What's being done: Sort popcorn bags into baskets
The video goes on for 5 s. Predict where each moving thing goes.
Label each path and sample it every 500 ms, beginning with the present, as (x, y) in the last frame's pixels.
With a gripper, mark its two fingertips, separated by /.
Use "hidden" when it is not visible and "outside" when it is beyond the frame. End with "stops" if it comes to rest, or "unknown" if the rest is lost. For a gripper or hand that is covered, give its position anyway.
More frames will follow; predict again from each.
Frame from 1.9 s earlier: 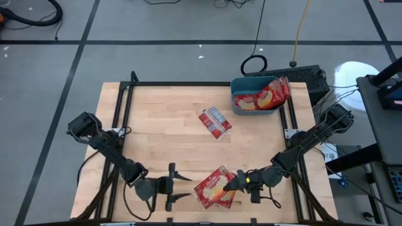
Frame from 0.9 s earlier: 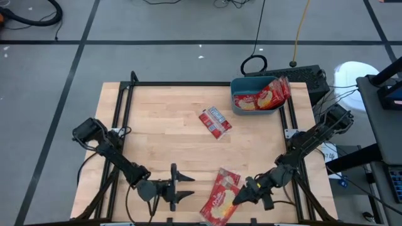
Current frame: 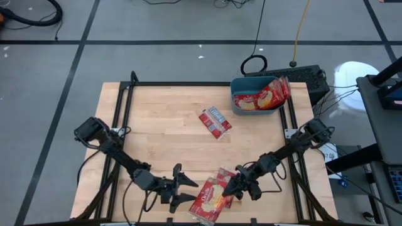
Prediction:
red popcorn bag: (209, 200) (206, 194) (202, 186) (199, 170) (192, 149) (186, 144) (186, 142) (192, 145) (197, 143) (191, 133) (181, 133)
robot's left gripper: (199, 186)/(197, 198) (204, 181)/(202, 191) (205, 180)/(204, 186) (205, 174)/(205, 176) (191, 148)/(191, 151) (184, 143)/(185, 145) (185, 141)/(185, 142) (185, 137)/(186, 142) (169, 128)/(175, 140) (177, 133)/(179, 144) (182, 131)/(182, 145)
robot's right gripper: (222, 194)/(222, 194) (220, 189)/(220, 189) (217, 184)/(217, 184) (218, 180)/(217, 178) (214, 155)/(217, 146) (192, 153)/(196, 142) (192, 149)/(194, 142) (194, 144)/(194, 143) (208, 148)/(208, 148) (211, 137)/(211, 137) (197, 136)/(197, 136)

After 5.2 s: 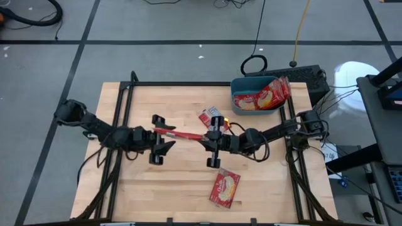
red popcorn bag: (179, 134) (178, 133) (175, 124) (184, 106) (187, 100) (186, 97) (187, 100) (186, 105) (187, 116) (190, 134) (200, 137)
robot's left gripper: (176, 128)/(175, 142) (187, 131)/(187, 139) (184, 130)/(184, 131) (183, 106)/(184, 106) (178, 97)/(178, 97) (178, 95)/(178, 96) (179, 98)/(180, 98) (178, 100)/(180, 104) (170, 103)/(177, 117) (181, 125)/(182, 138) (192, 132)/(193, 146)
robot's right gripper: (198, 136)/(198, 136) (197, 135)/(197, 135) (200, 129)/(201, 126) (202, 123)/(207, 117) (191, 128)/(198, 118) (192, 117)/(195, 109) (189, 112)/(189, 109) (189, 114)/(189, 114) (192, 123)/(192, 123) (195, 137)/(195, 137) (210, 137)/(210, 137)

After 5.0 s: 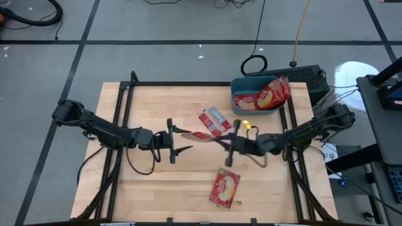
red popcorn bag: (200, 137) (204, 137) (203, 130) (196, 109) (194, 106) (193, 103) (192, 97) (192, 99) (193, 100) (193, 99) (199, 96)
robot's left gripper: (192, 132)/(193, 146) (194, 132)/(195, 138) (194, 131)/(195, 132) (184, 110)/(184, 111) (184, 110)/(184, 110) (183, 106)/(183, 106) (181, 100)/(181, 100) (182, 101)/(182, 101) (183, 102)/(183, 102) (184, 107)/(185, 108) (170, 100)/(178, 108)
robot's right gripper: (210, 137)/(210, 137) (217, 137)/(217, 137) (219, 133)/(219, 131) (221, 121)/(222, 120) (218, 112)/(218, 113) (211, 108)/(210, 110) (205, 111)/(205, 112) (207, 105)/(207, 107) (201, 104)/(200, 106) (201, 103)/(201, 103) (201, 99)/(202, 99)

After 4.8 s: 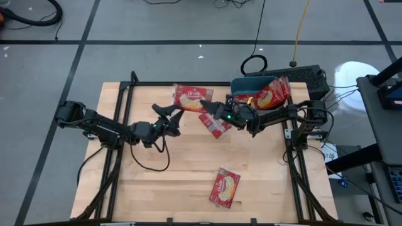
red popcorn bag: (193, 99) (209, 93) (224, 87) (227, 86) (245, 79) (253, 86) (253, 93) (252, 98) (250, 99) stops
robot's left gripper: (180, 104)/(184, 110) (169, 105)/(180, 114) (188, 123)/(192, 131) (189, 124)/(191, 130) (190, 125)/(192, 132) stops
robot's right gripper: (201, 101)/(201, 100) (210, 95)/(211, 94) (232, 90)/(233, 89) (233, 85)/(233, 85) (249, 78)/(250, 77) (257, 85)/(258, 85) (255, 93)/(256, 93) (260, 94)/(261, 94) (257, 97)/(259, 97) (258, 96)/(261, 96) (260, 86)/(268, 85)

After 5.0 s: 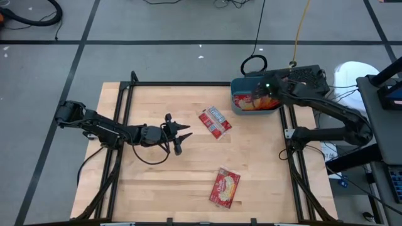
red popcorn bag: (215, 122) (215, 122) (215, 122) (215, 122) (215, 122) (215, 122) (214, 122) (214, 123) (209, 127) (202, 130) (199, 134)
robot's left gripper: (190, 127)/(192, 133) (188, 126)/(191, 132) (185, 120)/(188, 126) (185, 120)/(187, 125) (185, 120)/(187, 126) (185, 120)/(188, 126) (185, 120)/(188, 126) (185, 120)/(188, 126) (186, 123)/(188, 129) (186, 127)/(188, 139) (191, 133)/(191, 144)
robot's right gripper: (260, 86)/(268, 85) (255, 84)/(262, 81) (230, 117)/(234, 110) (223, 139)/(226, 131) (219, 142)/(222, 134) (222, 138)/(223, 130) (222, 137)/(222, 129) (217, 135)/(217, 132) (210, 137)/(210, 137) (205, 138)/(205, 138) (203, 141)/(203, 141)

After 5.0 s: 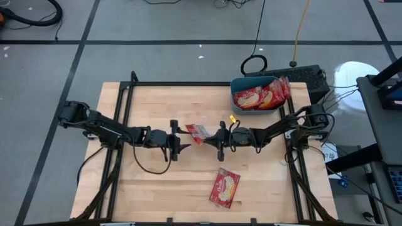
red popcorn bag: (199, 134) (199, 134) (199, 135) (202, 133) (202, 132) (203, 131) (202, 133) (201, 135) (202, 134) (208, 127) (213, 120)
robot's left gripper: (191, 133)/(191, 144) (197, 135)/(197, 143) (198, 138)/(198, 138) (198, 131)/(198, 132) (200, 128)/(200, 129) (199, 130)/(199, 131) (198, 135)/(198, 136) (198, 138)/(198, 139) (198, 138)/(198, 139) (198, 136)/(198, 141) (194, 120)/(196, 132)
robot's right gripper: (203, 141)/(203, 141) (203, 141)/(203, 141) (204, 137)/(204, 135) (214, 131)/(216, 125) (219, 137)/(221, 132) (216, 138)/(219, 132) (201, 136)/(205, 125) (204, 141)/(206, 130) (203, 140)/(204, 135) (204, 138)/(204, 138) (214, 132)/(214, 131)

